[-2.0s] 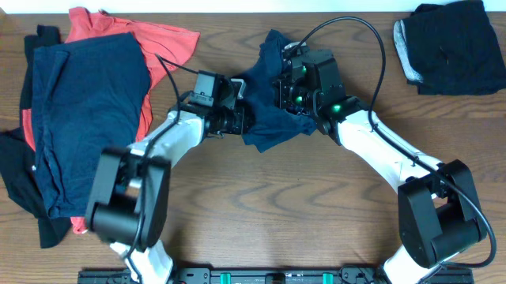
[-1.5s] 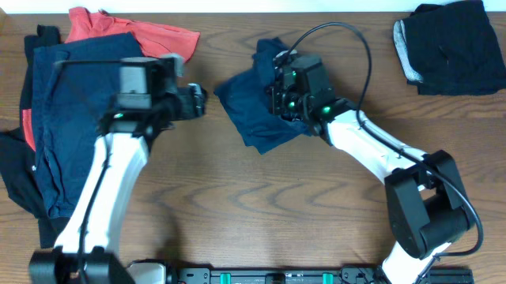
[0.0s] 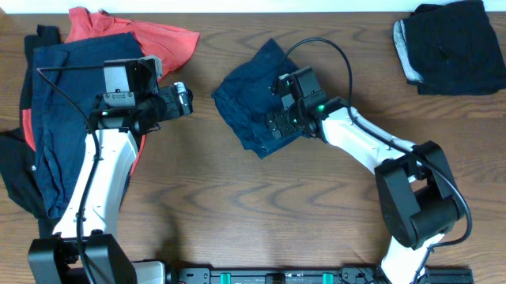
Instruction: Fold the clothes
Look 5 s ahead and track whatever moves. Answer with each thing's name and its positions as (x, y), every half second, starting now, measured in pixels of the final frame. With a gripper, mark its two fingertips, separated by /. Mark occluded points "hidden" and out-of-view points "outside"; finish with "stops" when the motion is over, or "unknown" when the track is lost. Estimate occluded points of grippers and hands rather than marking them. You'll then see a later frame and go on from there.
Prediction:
navy blue shorts: (261, 99) (284, 98) (303, 98) (311, 96) (311, 96) (311, 96) (313, 93) (327, 81) (333, 47) (381, 26) (441, 17)
robot's right gripper: (268, 122)/(295, 110) (295, 109)/(324, 101) (299, 96)/(331, 85) (267, 127)/(294, 106) (267, 135)/(292, 113) (273, 131)/(296, 111) (285, 110)/(286, 110) (303, 84)/(304, 84) (345, 47)/(346, 47) (388, 1)/(389, 1) outside

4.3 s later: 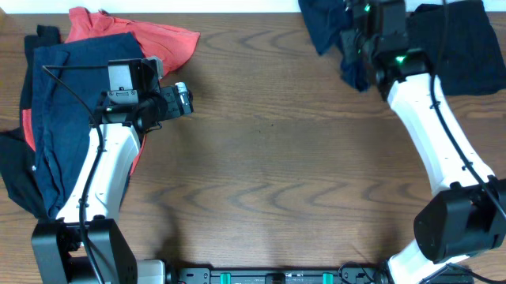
navy blue shorts: (348, 33) (431, 16) (457, 18) (478, 20) (476, 24) (459, 41) (459, 41) (451, 45) stops
robot's right gripper: (363, 21)/(364, 21) outside outside (504, 7)/(504, 7) (491, 16)/(492, 16) (413, 34)/(453, 26) (377, 6)/(420, 2) outside (423, 32)/(455, 43) (440, 7)/(478, 18) outside

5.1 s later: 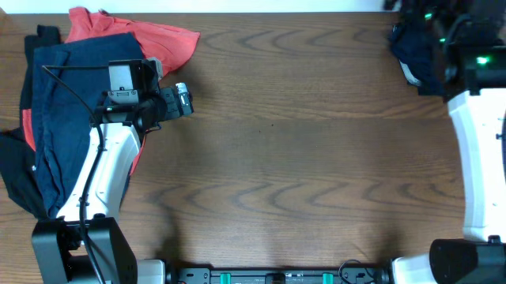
robot's left gripper: (156, 105)/(190, 96) (156, 105)/(190, 96) (156, 105)/(190, 96) (156, 105)/(190, 96) (156, 105)/(190, 96) (156, 105)/(190, 96) (156, 105)/(190, 96) (158, 118)/(191, 108) (146, 131)/(183, 126) (144, 155)/(181, 152) (143, 163)/(181, 160)
robot's right gripper: outside (306, 36)/(349, 20) (334, 47)/(379, 32) (349, 122)/(393, 109) (346, 163)/(387, 150) (347, 167)/(388, 154) stops

